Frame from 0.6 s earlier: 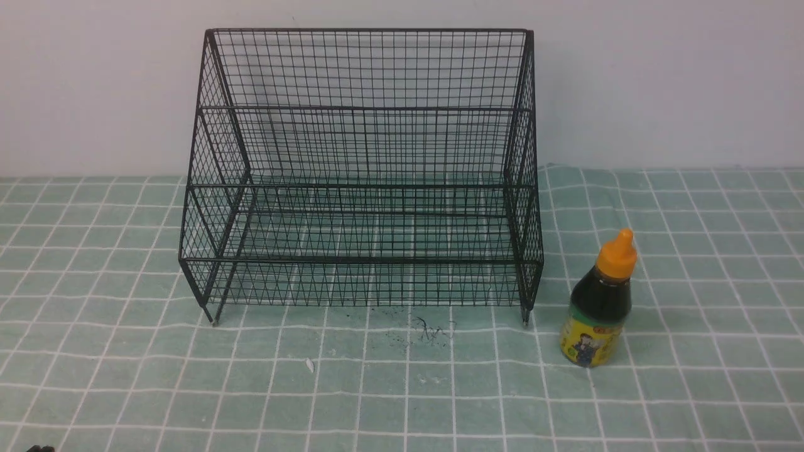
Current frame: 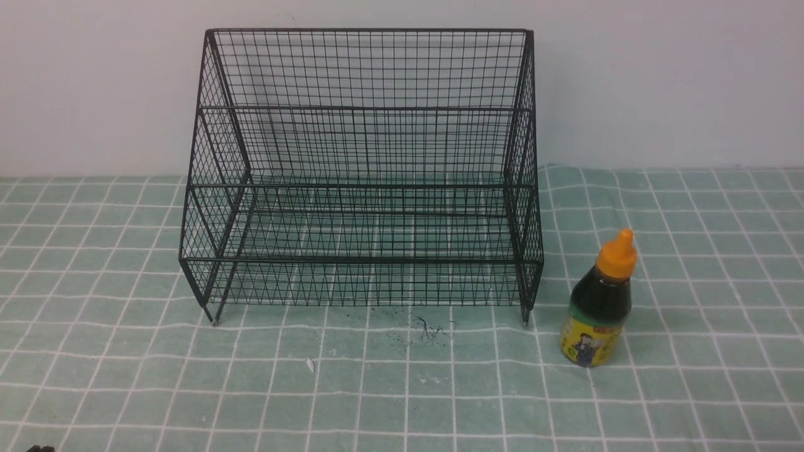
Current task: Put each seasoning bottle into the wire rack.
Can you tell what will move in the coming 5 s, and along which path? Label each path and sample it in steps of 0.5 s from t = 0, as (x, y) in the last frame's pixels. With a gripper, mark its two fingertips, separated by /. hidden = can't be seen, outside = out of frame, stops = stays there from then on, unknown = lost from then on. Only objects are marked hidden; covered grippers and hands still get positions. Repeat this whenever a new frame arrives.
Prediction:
dark sauce bottle with orange cap: (599, 304) (599, 304) (599, 304) (599, 304) (599, 304) (599, 304) (585, 239) (557, 160) (517, 194) (484, 223) (479, 234)
robot's right gripper: outside outside outside (799, 228)/(802, 227) (611, 184)/(629, 181) (587, 277)/(651, 263) (599, 248)/(629, 238) (570, 100)/(603, 88) (492, 153)/(519, 142) (482, 204)/(507, 194) (470, 198)/(510, 185)

